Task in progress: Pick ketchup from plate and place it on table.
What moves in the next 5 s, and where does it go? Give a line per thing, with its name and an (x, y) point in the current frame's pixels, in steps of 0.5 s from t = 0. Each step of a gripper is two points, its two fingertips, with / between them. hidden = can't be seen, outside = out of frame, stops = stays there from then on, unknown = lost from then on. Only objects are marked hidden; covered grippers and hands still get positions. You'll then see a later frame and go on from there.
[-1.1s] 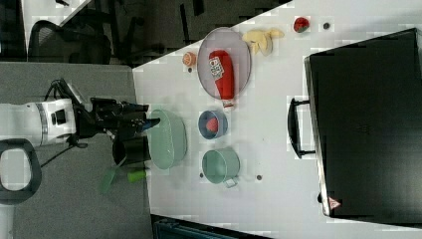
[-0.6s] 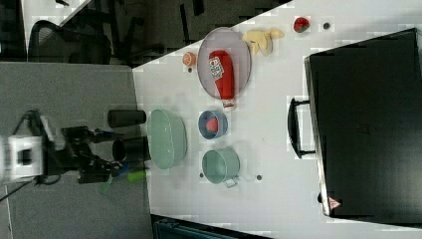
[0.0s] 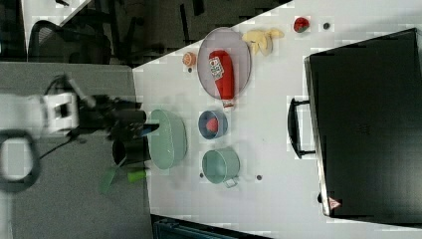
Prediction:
red ketchup bottle: (223, 77) (223, 77) (223, 77) (222, 77) (222, 73) (222, 69) (199, 75) (174, 84) (185, 105) (201, 123) (223, 134)
robot gripper: (159, 126)/(146, 115) (197, 110)/(185, 104) (224, 94)/(212, 92) (232, 78)/(219, 78) (232, 72)/(221, 72) (230, 68)/(222, 68) (207, 75)/(198, 75) (181, 84)/(171, 83) (192, 109)/(182, 107) (206, 128)/(196, 125) (222, 135)/(210, 131)

